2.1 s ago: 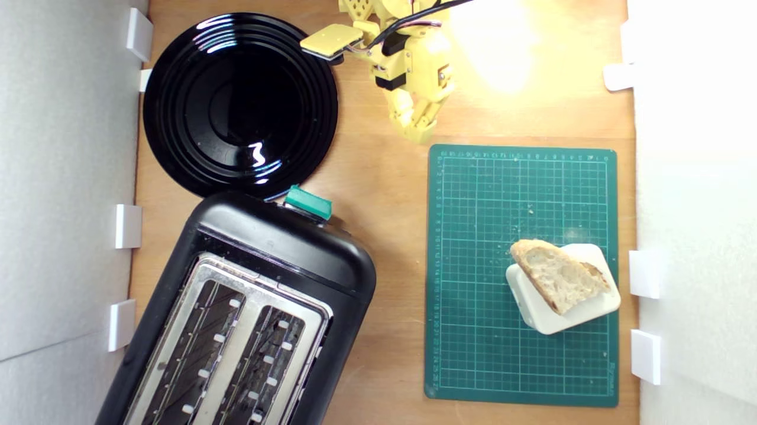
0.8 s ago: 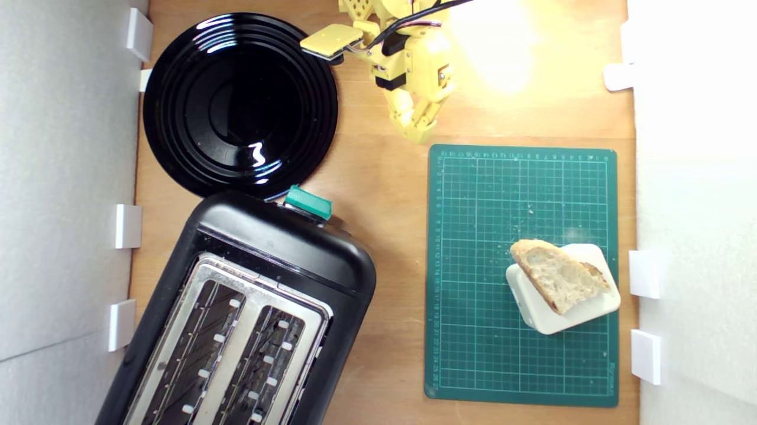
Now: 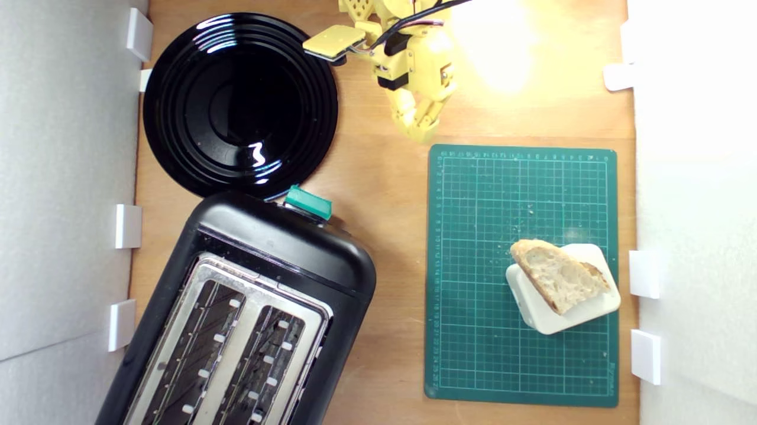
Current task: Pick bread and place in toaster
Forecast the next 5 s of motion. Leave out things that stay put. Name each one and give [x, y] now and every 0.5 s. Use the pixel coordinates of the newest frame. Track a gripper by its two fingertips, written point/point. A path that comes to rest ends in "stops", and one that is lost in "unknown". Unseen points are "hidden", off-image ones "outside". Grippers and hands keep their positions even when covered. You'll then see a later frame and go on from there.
yellow robot gripper: [418, 141]/[425, 142] [420, 141]/[427, 142] [442, 151]/[451, 151] [446, 172]/[454, 174] [460, 187]/[468, 187] [484, 191]/[496, 193] [480, 202]/[504, 211] [487, 207]/[516, 219] [494, 213]/[527, 226] [502, 224]/[535, 237] [509, 234]/[543, 247]

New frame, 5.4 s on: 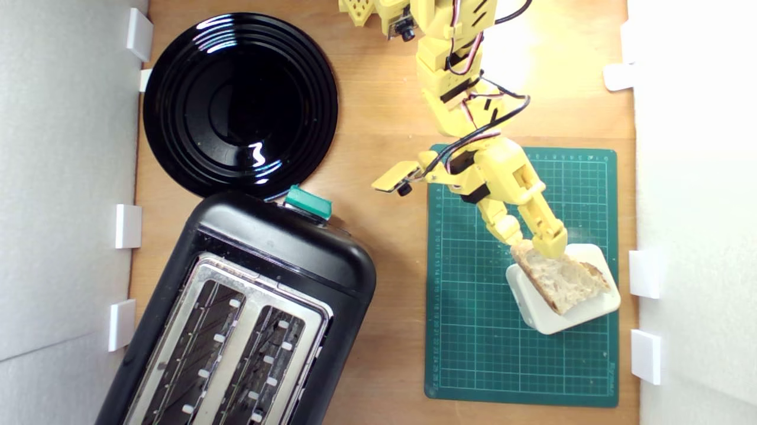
slice of bread: [559, 275] [560, 275] [561, 276] [562, 276] [565, 278] [570, 282] [591, 291] [596, 280] [581, 284] [480, 302] [341, 277]
yellow robot gripper: [516, 242]/[550, 255] [518, 244]/[549, 257] [520, 246]/[548, 260] [522, 248]/[548, 262] [522, 251]/[543, 262] [525, 253]/[547, 265] [538, 257]/[565, 268] [536, 235]/[571, 241] [509, 214]/[555, 216] [416, 222]/[466, 229] [308, 201]/[353, 221]

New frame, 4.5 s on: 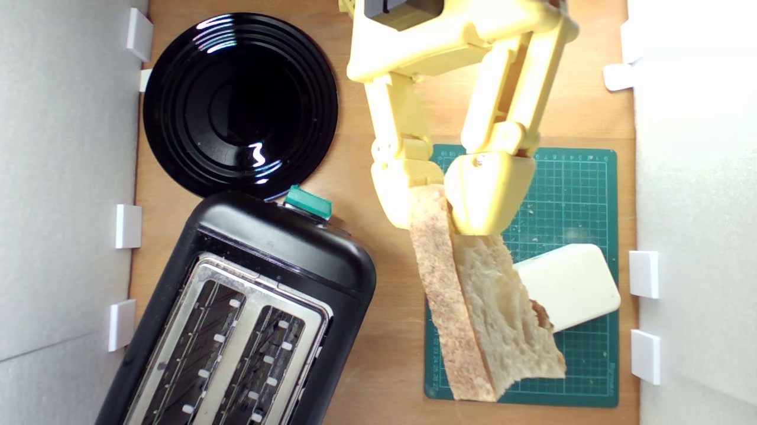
slice of bread: [480, 302] [341, 277] [251, 249] [174, 221] [181, 233] [187, 246] [194, 259] [197, 264] [200, 270] [202, 278] [201, 289]
yellow robot gripper: [416, 222]/[466, 229] [308, 201]/[353, 221] [232, 171]/[278, 201] [163, 139]/[213, 178] [172, 161]/[218, 198] [181, 183]/[224, 218] [189, 204]/[229, 237] [191, 214]/[229, 245] [193, 224]/[229, 253] [193, 234]/[229, 262] [191, 245]/[227, 273]

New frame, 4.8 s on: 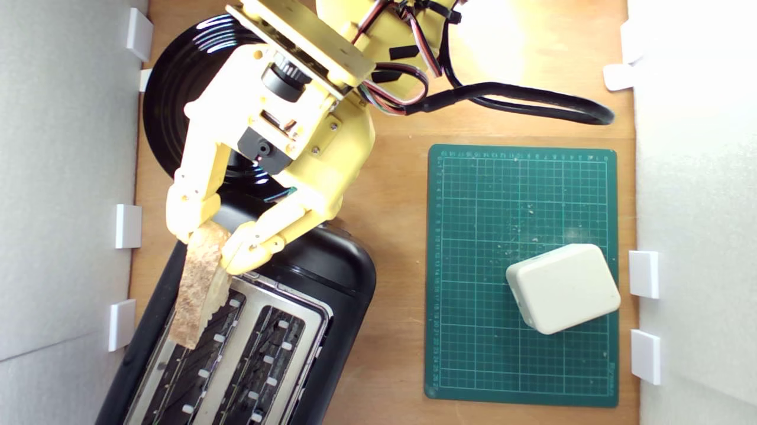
slice of bread: [201, 286] [200, 293] [213, 314] [210, 322] [207, 329] [207, 332] [208, 331] [210, 329] [214, 329] stops
yellow robot gripper: [192, 241]/[228, 269] [189, 251]/[225, 279] [200, 277]/[235, 302] [194, 286]/[228, 310] [188, 294]/[221, 318] [188, 300]/[220, 323] [188, 297]/[226, 323] [230, 267]/[271, 289] [300, 219]/[338, 230] [370, 171]/[405, 172] [401, 151]/[427, 149]

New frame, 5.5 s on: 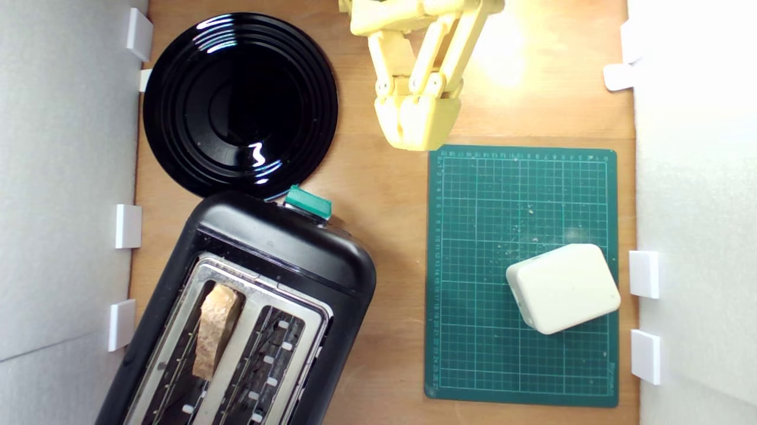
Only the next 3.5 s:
yellow robot gripper: [407, 148]/[420, 149] [406, 136]/[415, 137] [399, 137]/[407, 138] [403, 136]/[411, 137] [407, 134]/[416, 135] stops

